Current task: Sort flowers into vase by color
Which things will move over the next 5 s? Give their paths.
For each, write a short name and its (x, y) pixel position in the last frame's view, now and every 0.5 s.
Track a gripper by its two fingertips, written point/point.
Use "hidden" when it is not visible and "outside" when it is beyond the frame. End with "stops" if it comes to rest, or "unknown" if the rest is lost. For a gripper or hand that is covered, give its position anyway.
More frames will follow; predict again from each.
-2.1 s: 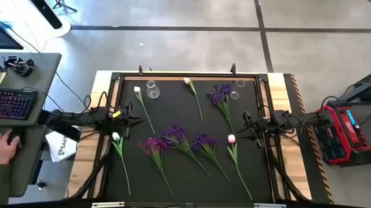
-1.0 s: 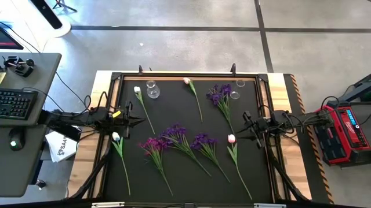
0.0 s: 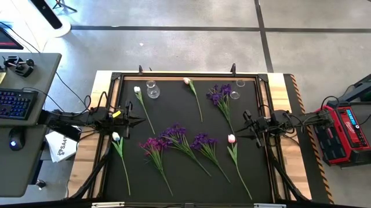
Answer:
dark purple iris bunch: (222, 102) (222, 102) (222, 102) (222, 102) (222, 102) (222, 102) (221, 102) (216, 99) (223, 70) (249, 57) (254, 51)
right gripper: (236, 132)/(238, 137) (232, 127)/(233, 131) (228, 121)/(228, 125) (227, 116)/(226, 119) (226, 109)/(223, 116) (227, 108)/(221, 116) (227, 110)/(222, 114) (222, 108)/(220, 109) (225, 88)/(223, 90) (244, 70)/(242, 72) (249, 65)/(247, 66)

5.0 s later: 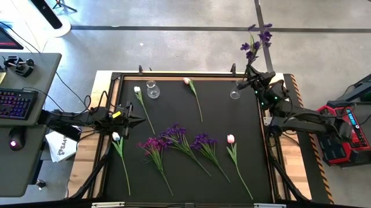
dark purple iris bunch: (254, 51) (252, 50) (246, 51) (244, 59) (243, 66) stops
pink tulip: (236, 162) (236, 162) (236, 162) (236, 162) (236, 162) (236, 162) (236, 162) (236, 162) (236, 162) (236, 161) (219, 148)
right gripper: (249, 65)/(247, 66) (248, 63)/(246, 65) (244, 65)/(242, 66) (246, 67)/(241, 72) (251, 67)/(239, 79) (249, 77)/(237, 86) (239, 99)/(231, 107) (235, 124)/(228, 132) (236, 150)/(229, 155) (235, 157)/(232, 159) (219, 148)/(218, 150)

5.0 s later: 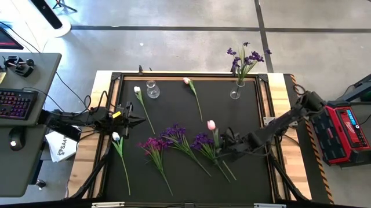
pink tulip: (219, 148) (204, 141) (198, 136) (193, 125) (192, 119) (192, 118) (191, 118) (190, 119) (189, 119) (188, 119) (164, 91)
left gripper: (146, 118)/(146, 120) (143, 129)/(143, 131) (142, 123)/(145, 130) (152, 115)/(151, 125) (167, 116)/(164, 126) (182, 117)/(178, 127) (188, 117)/(184, 127) (188, 118)/(185, 125) (187, 119)/(185, 124) (185, 121)/(184, 123) (164, 94)/(164, 96)
right gripper: (219, 148)/(218, 150) (202, 141)/(202, 143) (195, 136)/(195, 138) (189, 128)/(189, 130) (187, 124)/(187, 125) (186, 123)/(186, 124) (186, 122)/(186, 124) (189, 120)/(187, 124) (192, 117)/(189, 124) (196, 113)/(191, 124) (197, 120)/(198, 126)

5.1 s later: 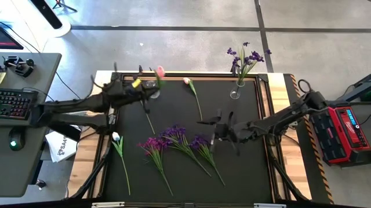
pink tulip: (158, 84) (148, 61) (153, 62) (152, 64) (150, 66) (152, 67) (155, 66) stops
left gripper: (159, 87)/(159, 89) (150, 66)/(150, 68) (155, 68)/(155, 69) (155, 70)/(155, 72) (153, 72)/(154, 75) (152, 74)/(154, 81) (149, 82)/(150, 90) (150, 92)/(152, 100) (152, 102)/(155, 111) (153, 105)/(155, 114) (153, 105)/(155, 114)
right gripper: (197, 122)/(200, 127) (191, 124)/(197, 125) (190, 123)/(195, 125) (190, 123)/(195, 125) (190, 123)/(195, 125) (190, 123)/(195, 125) (192, 125)/(197, 128) (201, 136)/(202, 142) (209, 146)/(208, 157) (213, 155)/(207, 163) (214, 159)/(209, 163)

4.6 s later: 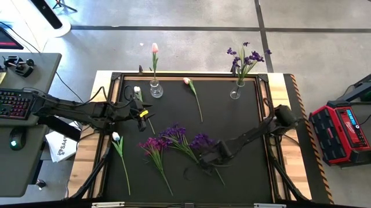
purple flower bunch: (206, 153) (205, 156) (205, 156) (211, 142) (224, 112) (248, 84) (258, 67) (251, 66) (247, 69) (246, 73) (245, 76)
right gripper: (215, 157)/(208, 164) (214, 159)/(209, 163) (213, 159)/(211, 161) (216, 145)/(214, 147) (222, 113)/(220, 114) (244, 85)/(242, 87) (255, 69)/(253, 70) (249, 70)/(247, 72) (247, 75)/(244, 78) (249, 78)/(244, 84) (248, 82)/(241, 91)

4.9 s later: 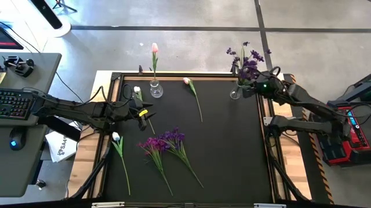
white tulip: (143, 106) (143, 106) (143, 106) (143, 106) (143, 106) (143, 106) (143, 106) (143, 103) (142, 89) (146, 72) (157, 67)
left gripper: (154, 105)/(157, 113) (155, 111)/(157, 121) (156, 117)/(157, 128) (157, 124)/(158, 135) (147, 117)/(148, 128) (140, 112)/(143, 117) (139, 107)/(146, 105) (143, 101)/(145, 101) (143, 85)/(145, 86) (149, 68)/(150, 69) (160, 61)/(162, 62)
right gripper: (250, 80)/(243, 89) (240, 93)/(233, 101) (230, 106)/(224, 114) (219, 120)/(214, 126) (216, 122)/(212, 130) (214, 124)/(211, 131) (214, 123)/(210, 130) (214, 125)/(212, 133) (217, 128)/(216, 136) (221, 129)/(220, 137) (222, 129)/(220, 136)

